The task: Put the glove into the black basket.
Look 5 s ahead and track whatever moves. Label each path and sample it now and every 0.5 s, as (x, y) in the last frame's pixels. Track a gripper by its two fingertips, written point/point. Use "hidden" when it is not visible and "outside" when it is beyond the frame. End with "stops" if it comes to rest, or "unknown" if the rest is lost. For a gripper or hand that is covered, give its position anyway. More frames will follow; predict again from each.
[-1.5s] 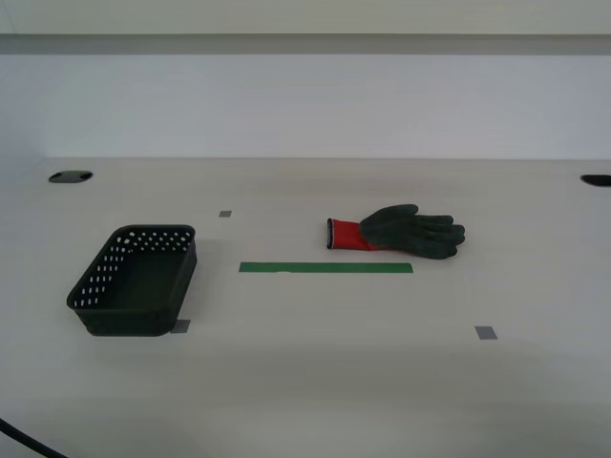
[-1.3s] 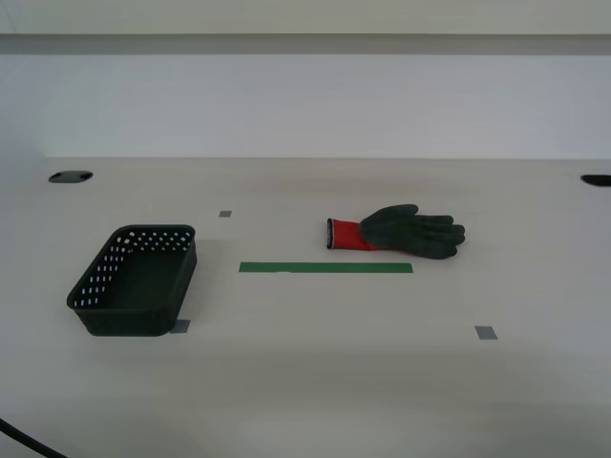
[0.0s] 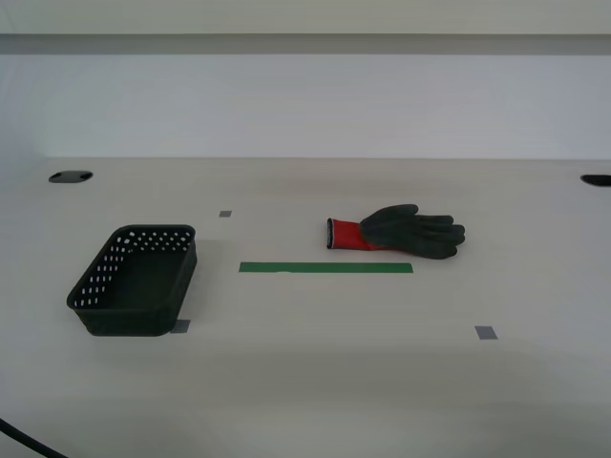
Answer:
robot's left gripper: outside outside outside outside (403, 19)/(403, 19) (402, 140)/(402, 140) (350, 210)/(350, 210) (335, 225)/(335, 225) (327, 222)/(342, 226) (331, 236)/(346, 239) (338, 246)/(345, 247)

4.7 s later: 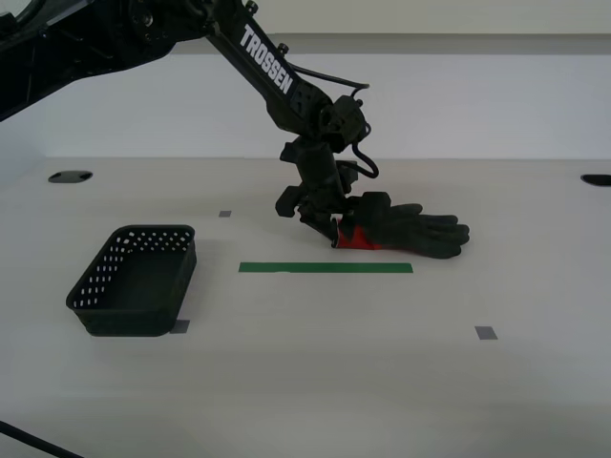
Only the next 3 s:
red and black work glove: (405, 233) (413, 230) (390, 194) (300, 131) (197, 63) (155, 183) (154, 252)
robot's left gripper: (336, 239)/(350, 241) (343, 249)/(343, 249) (353, 154)/(353, 154) (277, 49)/(277, 49) outside (113, 196)/(113, 196) (111, 282)/(111, 282)

